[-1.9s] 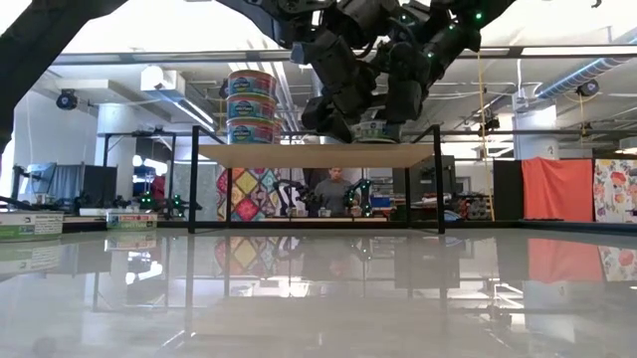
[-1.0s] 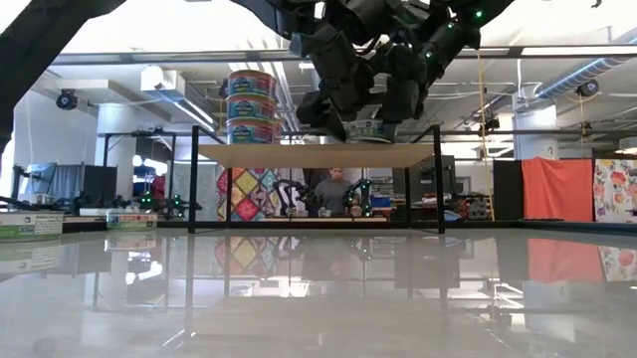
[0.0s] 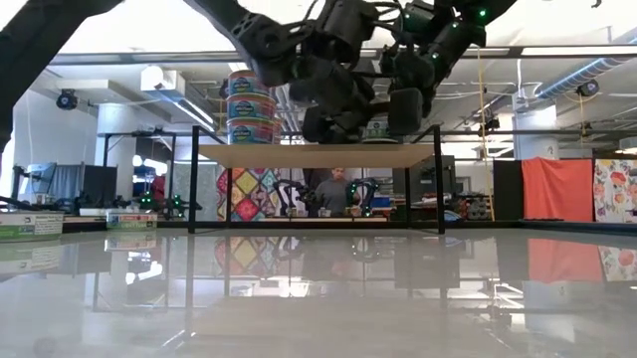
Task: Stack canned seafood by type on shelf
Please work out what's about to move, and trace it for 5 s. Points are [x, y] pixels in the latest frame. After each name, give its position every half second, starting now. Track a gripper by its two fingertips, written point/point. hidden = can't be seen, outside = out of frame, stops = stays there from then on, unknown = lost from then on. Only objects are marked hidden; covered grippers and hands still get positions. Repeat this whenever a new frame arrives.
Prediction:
robot's left gripper: [361, 139]/[406, 134] [356, 141]/[400, 139] [356, 145]/[399, 148] [359, 144]/[394, 147] [355, 146]/[396, 150] [354, 127]/[398, 132] [312, 81]/[362, 82] [284, 59]/[334, 53] [279, 62]/[327, 61] stops
robot's right gripper: [385, 136]/[385, 136] [386, 136]/[386, 136] [374, 119]/[374, 120] [374, 129]/[374, 130] [377, 134]/[377, 134] [378, 135]/[378, 135] [370, 98]/[370, 98] [357, 114]/[357, 114] [356, 126]/[356, 127] [367, 126]/[367, 126] [404, 128]/[404, 128]

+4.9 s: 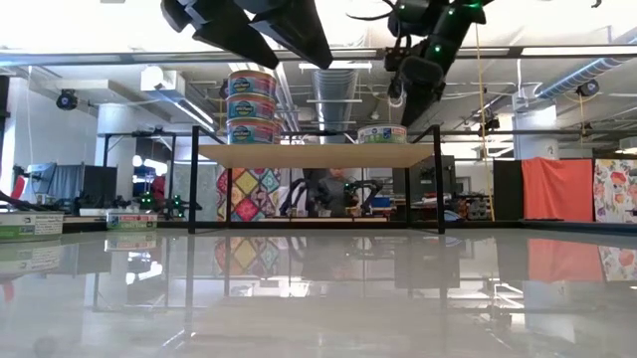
robot's right gripper: [402, 125]/[402, 126] [400, 125]/[400, 125] [387, 118]/[387, 118] [346, 116]/[347, 116] [340, 114]/[340, 114] [342, 119]/[342, 119] [346, 128]/[346, 128] [361, 136]/[361, 136] [375, 108]/[375, 108] [398, 130]/[398, 130] [389, 120]/[390, 120]

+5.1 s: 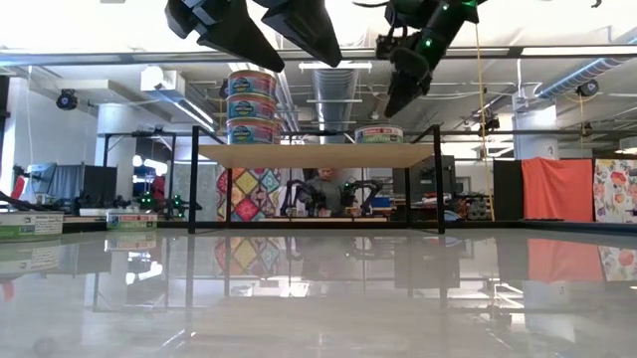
robot's left gripper: [283, 67]/[335, 60] [283, 67]/[335, 60] [283, 67]/[335, 60] [285, 67]/[337, 60] [285, 67]/[338, 59] [285, 66]/[336, 60] [285, 66]/[336, 60] [282, 56]/[334, 49] [274, 69]/[319, 61] [156, 93]/[177, 106] [51, 153]/[58, 167]
robot's right gripper: [386, 115]/[386, 115] [384, 130]/[384, 130] [382, 120]/[382, 120] [379, 124]/[379, 124] [378, 132]/[378, 133] [383, 135]/[383, 135] [389, 131]/[389, 131] [386, 130]/[386, 130] [378, 94]/[378, 94] outside outside

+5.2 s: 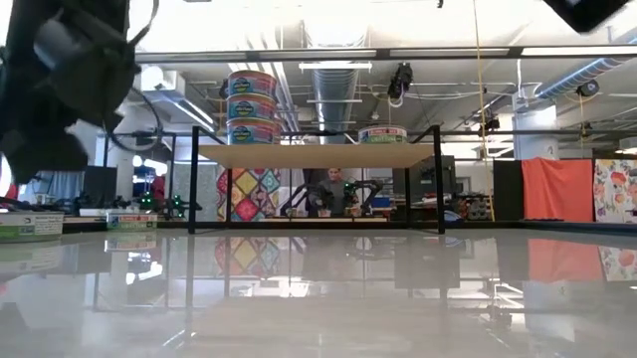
green tuna can: [28, 227] [28, 227] [78, 228] [186, 230] [310, 232] [356, 233] [378, 234] [378, 234] [375, 234] stops
robot's left gripper: [17, 167]/[21, 178] [6, 199]/[6, 200] [28, 216]/[28, 216] [236, 161]/[236, 161] [241, 166]/[242, 172] [292, 222]/[293, 230] [346, 167]/[349, 165] [326, 189]/[329, 195] [325, 241]/[327, 248] [265, 240]/[258, 250] [297, 269]/[285, 291]
robot's right gripper: outside outside outside outside [536, 42]/[535, 43] [491, 185]/[490, 184] [484, 208]/[484, 208] [450, 212]/[450, 212] [435, 237]/[435, 237] [449, 219]/[449, 219] [483, 226]/[483, 226]

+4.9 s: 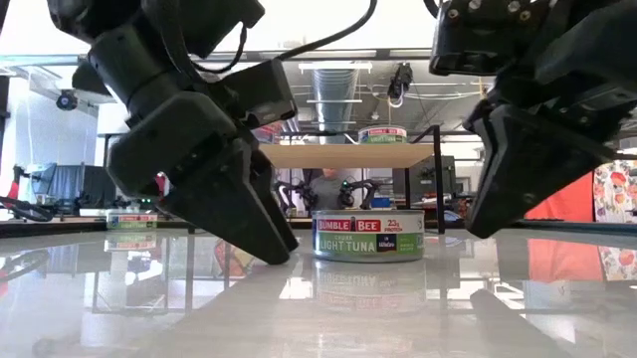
green tuna can: [368, 236] [383, 235] [397, 235] [404, 235] [408, 235] [412, 234] [411, 203] [406, 130] [401, 56] [388, 70] [382, 101]
robot's left gripper: [286, 269]/[273, 289] [342, 267]/[347, 283] [367, 253]/[378, 270] [330, 240]/[330, 259] [385, 240]/[406, 265] [390, 231]/[414, 246] [395, 230]/[421, 236] [399, 202]/[428, 198] [381, 64]/[405, 41] [374, 71]/[395, 63] [369, 106]/[396, 102]
robot's right gripper: [479, 227]/[478, 226] [486, 225]/[486, 224] [461, 231]/[461, 231] [473, 230]/[473, 230] [464, 235]/[464, 234] [448, 234]/[449, 234] [449, 235]/[449, 234] [472, 205]/[472, 205] [456, 62]/[456, 62] [435, 45]/[436, 45] [402, 50]/[402, 51]

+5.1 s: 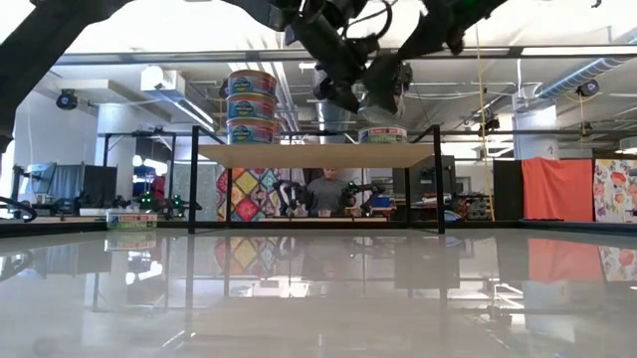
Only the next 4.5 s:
green tuna can: [381, 107] [384, 110] [383, 114] [387, 117] [389, 118] [387, 119] [378, 120] [385, 118] [380, 119] [378, 119]
robot's left gripper: [366, 111]/[393, 108] [369, 115]/[395, 109] [368, 119]/[392, 113] [366, 123]/[390, 120] [359, 109]/[381, 105] [362, 58]/[379, 45] [329, 20]/outside outside outside [106, 73]/outside
robot's right gripper: [396, 57]/[396, 57] [382, 86]/[382, 86] [377, 106]/[377, 106] [379, 116]/[379, 116] [385, 121]/[385, 121] [378, 127]/[378, 127] [371, 117]/[371, 118] [378, 103]/[378, 103] [373, 114]/[373, 114] [367, 77]/[367, 77]

